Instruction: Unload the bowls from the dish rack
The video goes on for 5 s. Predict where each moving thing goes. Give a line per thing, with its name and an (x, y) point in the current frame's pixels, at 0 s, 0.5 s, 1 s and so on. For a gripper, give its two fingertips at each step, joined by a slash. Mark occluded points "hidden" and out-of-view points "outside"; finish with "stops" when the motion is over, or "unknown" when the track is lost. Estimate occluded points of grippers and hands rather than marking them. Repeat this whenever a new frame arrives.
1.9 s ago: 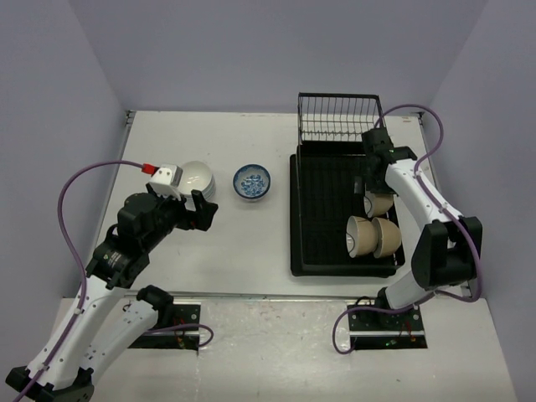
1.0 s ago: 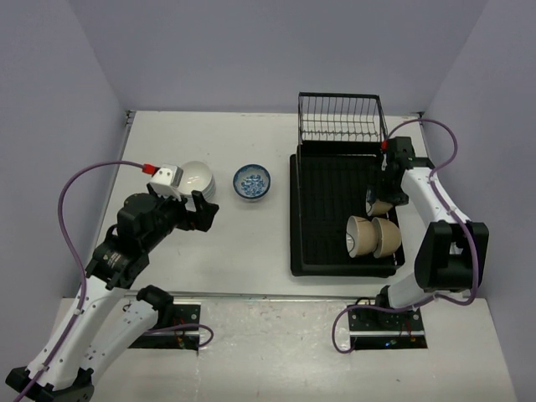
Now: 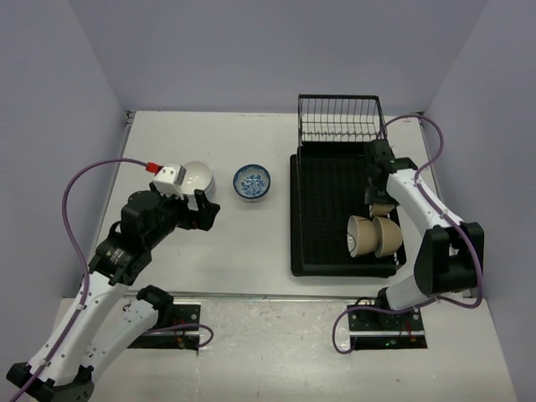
robot's left gripper: (189, 199)/(218, 206) (190, 199)/(219, 206) (190, 199)/(219, 206) (190, 199)/(219, 206) (189, 199)/(219, 205) (190, 199)/(219, 206) (191, 199)/(221, 204) (288, 179)/(308, 184) (353, 168)/(373, 164) (368, 189)/(389, 184) (381, 192)/(387, 190)
robot's right gripper: (379, 204)/(399, 203) (383, 203)/(401, 202) (388, 200)/(402, 198) (390, 196)/(401, 193) (390, 190)/(394, 190) (381, 189)/(401, 185) (360, 177)/(396, 175) (384, 180)/(417, 183) (410, 210)/(437, 209) (418, 216)/(444, 215) (414, 216)/(440, 214)

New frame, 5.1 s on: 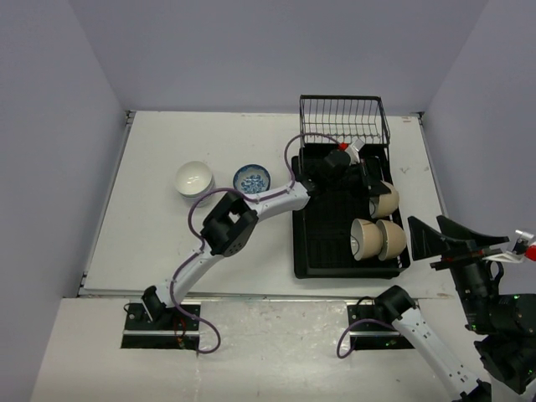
tan bowl: (384, 199) (384, 199) (384, 198) (385, 197) (385, 197) (387, 196) (386, 195) (384, 194) (381, 193) (371, 179) (326, 151)
robot's left gripper: (386, 192)/(388, 191) (390, 193)/(390, 193) (389, 191)/(390, 190) (388, 192)/(388, 191) (387, 191)/(387, 191) (389, 188)/(389, 188) (386, 187)/(386, 186) (382, 185)/(382, 185) (378, 187)/(379, 186) (374, 176)/(375, 176) (346, 127)/(347, 127)
robot's right gripper: (413, 215)/(440, 214) (418, 219)/(445, 217) (419, 219)/(446, 217) (422, 222)/(448, 220) (421, 223)/(447, 220) (423, 224)/(449, 221) (424, 225)/(450, 220) (422, 225)/(448, 221) (423, 226)/(449, 222) (416, 222)/(443, 218) (402, 210)/(431, 208)

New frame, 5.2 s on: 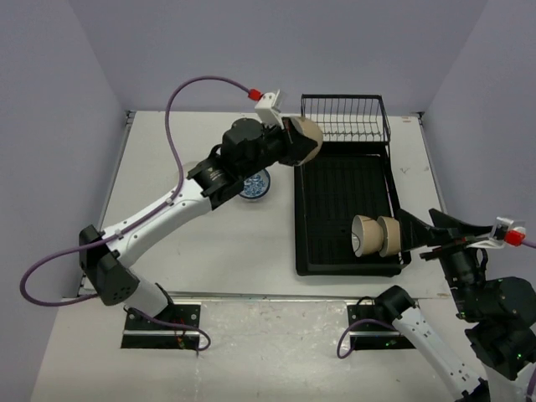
tan bowl: (305, 140) (214, 232) (218, 241) stops
robot's left gripper: (314, 143)/(315, 143) (227, 238)/(228, 239) (231, 246)/(234, 247) (240, 211)/(269, 218) (339, 230)/(354, 230) (363, 229)/(372, 227) (369, 231)/(372, 230) (373, 235)/(373, 235) (368, 231)/(368, 231) (364, 229)/(364, 229) (362, 232)/(363, 232)
robot's right gripper: (402, 208)/(432, 207) (354, 195)/(389, 195) (365, 201)/(401, 200) (368, 200)/(403, 200) (404, 201)/(435, 205) (406, 207)/(436, 209) (404, 208)/(433, 209) (403, 209)/(432, 209) (407, 213)/(436, 212) (405, 214)/(434, 212) (400, 212)/(429, 210)

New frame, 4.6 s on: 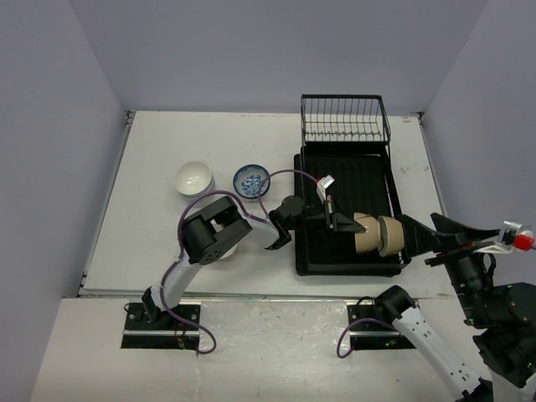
tan bowl: (368, 233) (366, 233) (364, 226) (349, 208) (291, 189) (236, 222) (216, 238) (216, 239) (217, 239) (217, 240) hidden
robot's left gripper: (364, 229)/(364, 229) (362, 232)/(362, 232) (361, 227)/(361, 227) (356, 218)/(356, 218) (269, 186)/(269, 186) (219, 225)/(219, 225) (229, 241)/(230, 241) (219, 235)/(242, 245) (261, 202)/(288, 208) (352, 229)/(372, 229) (376, 230)/(391, 227)
robot's right gripper: (405, 214)/(434, 212) (397, 211)/(427, 208) (394, 211)/(424, 207) (394, 211)/(424, 207) (393, 204)/(425, 204) (382, 203)/(414, 202) (378, 206)/(410, 203) (375, 207)/(407, 203) (380, 207)/(411, 204) (402, 213)/(432, 213) (398, 214)/(429, 214)

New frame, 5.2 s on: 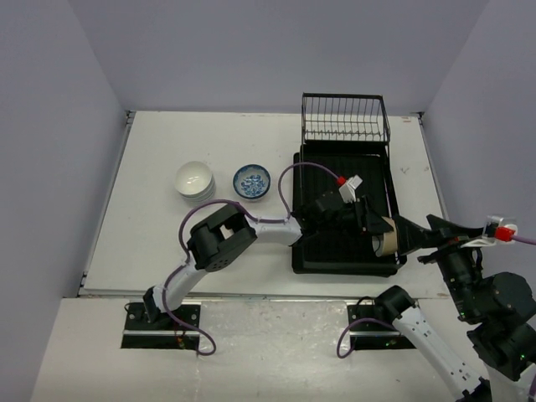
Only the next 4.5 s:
tan bowl: (387, 236) (388, 236) (391, 235) (383, 215) (339, 193) (266, 218) (216, 235) stops
robot's left gripper: (382, 232)/(392, 229) (394, 234)/(394, 234) (393, 230)/(393, 230) (382, 228)/(382, 228) (353, 168)/(354, 168) (244, 215)/(245, 215) (233, 239)/(233, 239) (229, 247)/(231, 248) (213, 216)/(244, 229) (129, 187)/(162, 171)
robot's right gripper: (398, 214)/(429, 214) (398, 215)/(429, 214) (398, 217)/(429, 215) (397, 217)/(428, 215) (393, 214)/(424, 213) (365, 203)/(397, 202) (346, 206)/(377, 202) (343, 209)/(374, 203) (344, 210)/(374, 204) (395, 190)/(430, 196)

